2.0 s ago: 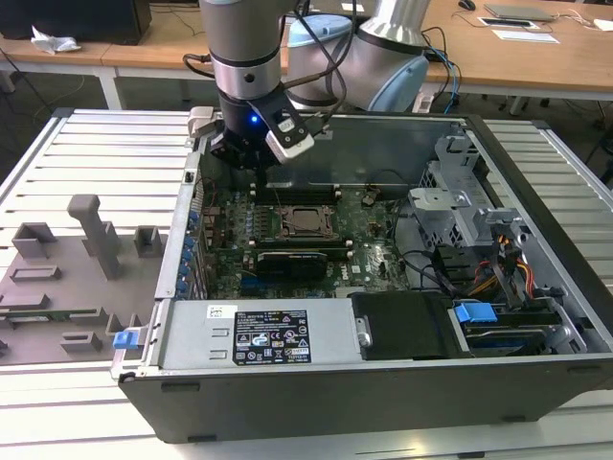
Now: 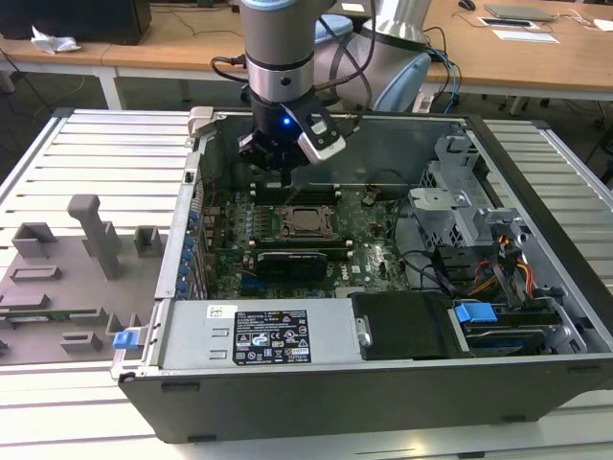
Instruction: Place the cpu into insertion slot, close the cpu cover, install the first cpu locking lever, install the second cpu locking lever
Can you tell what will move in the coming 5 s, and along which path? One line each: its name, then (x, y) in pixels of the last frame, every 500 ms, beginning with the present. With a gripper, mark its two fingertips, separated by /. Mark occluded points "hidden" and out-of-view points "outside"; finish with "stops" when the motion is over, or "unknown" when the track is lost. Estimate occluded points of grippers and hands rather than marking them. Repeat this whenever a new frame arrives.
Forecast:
first metal CPU locking lever: (290, 195) (300, 197) (302, 197) stops
gripper: (288, 183)/(288, 183) (299, 184)/(299, 184) (309, 184)/(308, 184) (310, 186)/(309, 186) (310, 190)/(310, 190) (311, 195)/(311, 195) stops

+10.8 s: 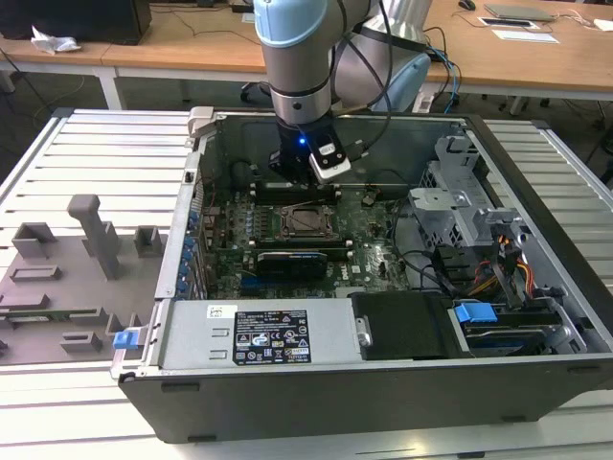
gripper: (315, 198)/(315, 198) (315, 200)/(315, 200) (315, 204)/(315, 204) (316, 204)/(315, 204) (316, 200)/(316, 200) (317, 200)/(316, 200) (317, 202)/(316, 202) (313, 203)/(313, 203) (308, 206)/(308, 206) (307, 211)/(307, 211) (307, 216)/(307, 216)

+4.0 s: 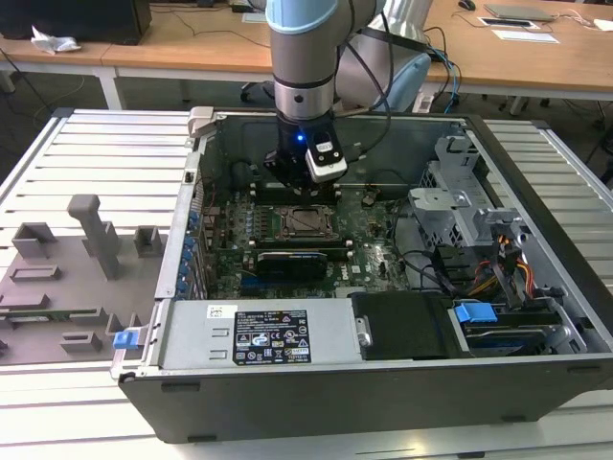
gripper: (308, 206)/(308, 206) (307, 211)/(307, 211) (307, 216)/(307, 216) (307, 219)/(306, 219) (306, 222)/(306, 222) (307, 212)/(307, 212) (308, 209)/(307, 209) (308, 209)/(307, 209) (308, 209)/(307, 209) (306, 213)/(306, 213) (305, 220)/(304, 220)

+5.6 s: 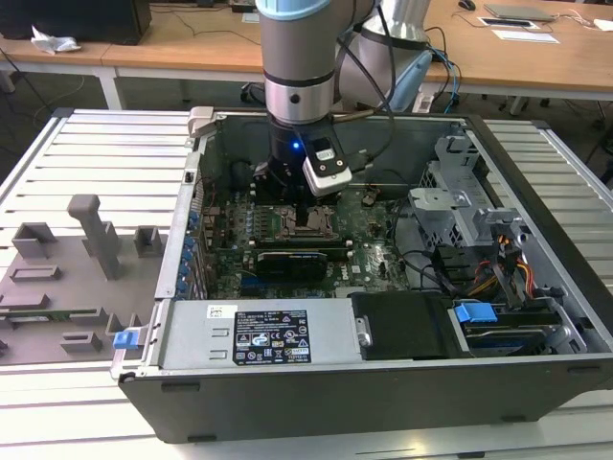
second metal CPU locking lever: (306, 226) (305, 228) (305, 229) (305, 230) (304, 231) (304, 232) (304, 233) (304, 235) stops
gripper: (303, 224)/(303, 223) (301, 226)/(300, 226) (298, 230)/(297, 230) (294, 232)/(294, 232) (293, 233)/(292, 233) (292, 232)/(292, 232) (289, 232)/(289, 232) (288, 234)/(287, 234) (285, 235)/(284, 235) stops

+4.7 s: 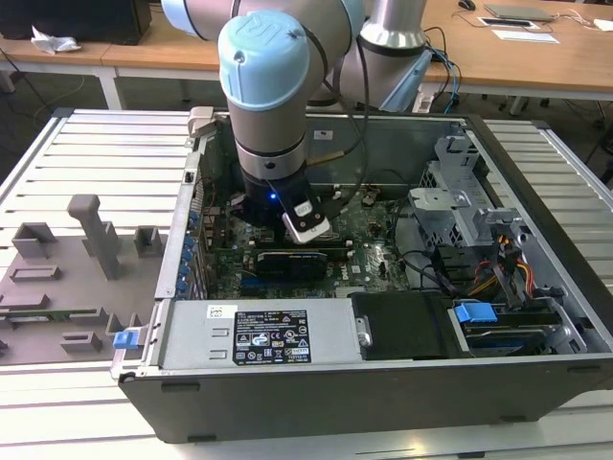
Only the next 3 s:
gripper: (281, 236)/(281, 236) (281, 237)/(281, 237) (281, 233)/(281, 233) (283, 232)/(282, 232) (300, 233)/(300, 233) (309, 227)/(308, 227) (310, 218)/(309, 218)

